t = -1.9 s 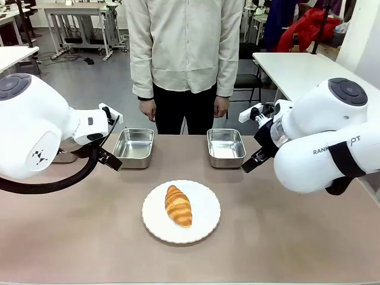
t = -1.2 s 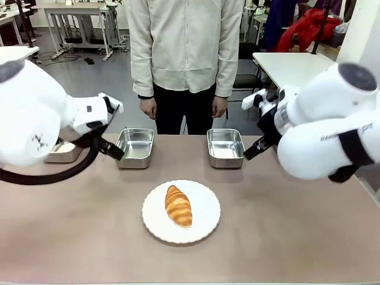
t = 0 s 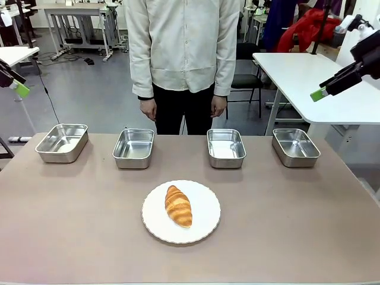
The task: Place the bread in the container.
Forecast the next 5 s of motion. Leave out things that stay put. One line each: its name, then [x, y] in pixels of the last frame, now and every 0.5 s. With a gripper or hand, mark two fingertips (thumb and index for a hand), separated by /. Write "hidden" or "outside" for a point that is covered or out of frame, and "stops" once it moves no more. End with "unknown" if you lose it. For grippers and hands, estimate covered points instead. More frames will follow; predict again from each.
left gripper: [27, 95]/[21, 91] [23, 91]/[18, 87] [2, 81]/[0, 79] outside outside outside outside outside outside outside outside
right gripper: [312, 99]/[318, 94] [319, 95]/[324, 90] [345, 82]/[349, 78] [361, 82]/[364, 79] stops

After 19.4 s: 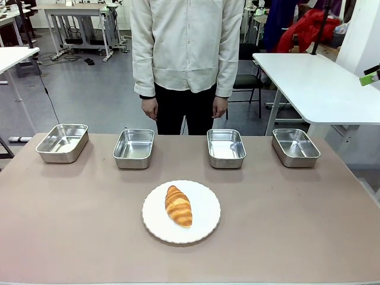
left gripper: outside outside outside outside outside outside outside [54, 76]/[45, 71] [101, 112]/[82, 105] [143, 141]/[117, 138] [145, 142]/[118, 141]
hand on the left: [156, 116]/[157, 121] [156, 116]/[157, 121] [156, 118]/[156, 123] [150, 122]/[147, 127] [145, 125]/[139, 130] [145, 124]/[138, 130] [145, 123]/[139, 130] [144, 123]/[139, 130] [144, 122]/[139, 130] [145, 118]/[139, 130] [145, 118]/[140, 130]
hand on the right: [214, 114]/[213, 118] [214, 114]/[213, 118] [214, 114]/[213, 118] [223, 114]/[221, 118] [230, 114]/[229, 118] [237, 115]/[235, 118] [228, 115]/[226, 118] [216, 115]/[214, 118] [212, 114]/[210, 117] stops

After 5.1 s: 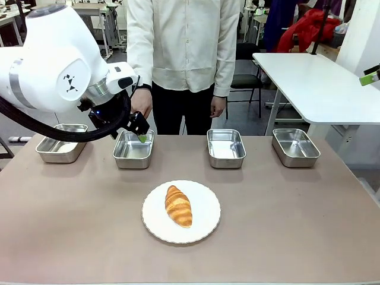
croissant: [179, 206] [179, 206] [179, 206] [179, 206] [179, 206] [179, 206] [179, 206] [178, 207] [179, 207] [178, 197] [176, 183]
left gripper: [144, 141]/[117, 140] [164, 166]/[132, 169] [184, 185]/[150, 193] [192, 196]/[159, 205] [192, 200]/[159, 210] [193, 202]/[160, 212] [194, 203]/[162, 212] [192, 207]/[163, 214] [188, 206]/[170, 212] [186, 197]/[170, 202] [184, 183]/[168, 188]

